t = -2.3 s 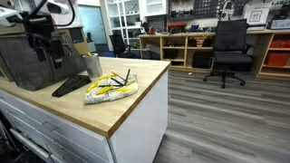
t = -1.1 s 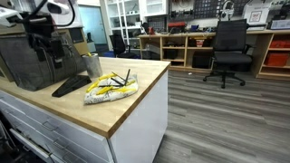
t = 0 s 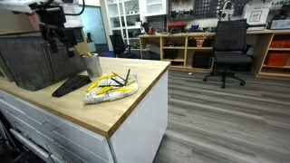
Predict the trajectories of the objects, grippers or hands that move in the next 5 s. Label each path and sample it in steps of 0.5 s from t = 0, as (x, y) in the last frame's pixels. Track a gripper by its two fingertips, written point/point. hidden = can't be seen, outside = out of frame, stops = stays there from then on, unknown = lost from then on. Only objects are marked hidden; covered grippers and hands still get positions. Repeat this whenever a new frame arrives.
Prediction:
gripper: (71, 57)/(56, 53) (91, 44)/(75, 44) (100, 38)/(84, 40) (102, 35)/(86, 37) (98, 36)/(84, 39) (99, 42)/(86, 45) (96, 45)/(84, 48) (93, 46)/(81, 50) (87, 49)/(75, 52) (86, 47)/(73, 50) (86, 43)/(71, 46)

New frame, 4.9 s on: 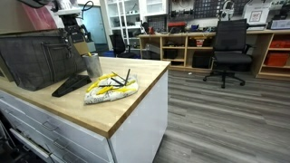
gripper: (86, 43)/(71, 46) (89, 49)/(74, 53) (87, 42)/(71, 48) (95, 44)/(77, 49) (100, 40)/(84, 44) (101, 40)/(85, 43) (101, 40)/(85, 43) (101, 40)/(85, 43) (101, 40)/(85, 43) (104, 44)/(90, 48) (113, 61)/(103, 65)

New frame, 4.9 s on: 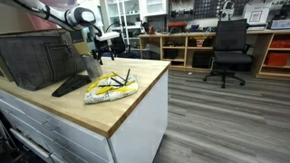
gripper: (113, 61)/(103, 65) (113, 50)/(102, 54) (108, 51)/(100, 55) (105, 46)/(97, 50) (99, 46)/(91, 50) (93, 43)/(84, 46) (91, 46)/(81, 48) (91, 48)/(81, 50) (91, 49)/(81, 51) (89, 47)/(78, 49) (88, 47)/(77, 49)

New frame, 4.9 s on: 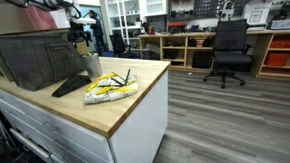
yellow T-handle hex key: (92, 62) (92, 62) (92, 62) (92, 62) (92, 62) (92, 62) (92, 62) (92, 62) (92, 62) (91, 60) (89, 55)
gripper: (88, 47)/(77, 49) (87, 48)/(76, 50) (89, 52)/(77, 54) (91, 51)/(78, 53) (92, 49)/(79, 52) (93, 51)/(80, 54) (94, 50)/(82, 54) (93, 51)/(81, 54) (93, 53)/(85, 55) (90, 53)/(88, 53) (87, 48)/(85, 49)

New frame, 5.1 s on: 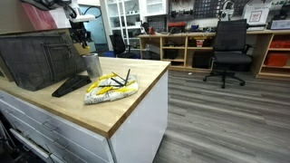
yellow T-handle hex key: (88, 54) (83, 46) (74, 44) (65, 43) (55, 43) (51, 48) (49, 52) (50, 54) (35, 56) (37, 58) (50, 53)
gripper: (87, 47)/(85, 48) (82, 39)/(80, 39) (68, 35)/(66, 35) (61, 35)/(59, 35) (57, 37)/(54, 37) (53, 43)/(50, 43) (52, 46)/(49, 46) (52, 47)/(49, 47) (38, 49)/(35, 49) (39, 51)/(35, 51) (53, 45)/(50, 46)

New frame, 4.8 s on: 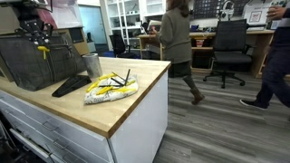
yellow T-handle hex key: (45, 57) (56, 47) (59, 45) (59, 46) (61, 50) (61, 53) (54, 59) (46, 67) (47, 76) (49, 78) (50, 79)
gripper: (48, 49)/(44, 50) (58, 39)/(55, 40) (60, 38)/(57, 39) (61, 38)/(57, 39) (61, 44)/(58, 45) (60, 46)/(58, 47) (50, 49)/(48, 51) (43, 59)/(41, 61) (45, 69)/(42, 70) (47, 69)/(44, 71) (49, 70)/(46, 72)

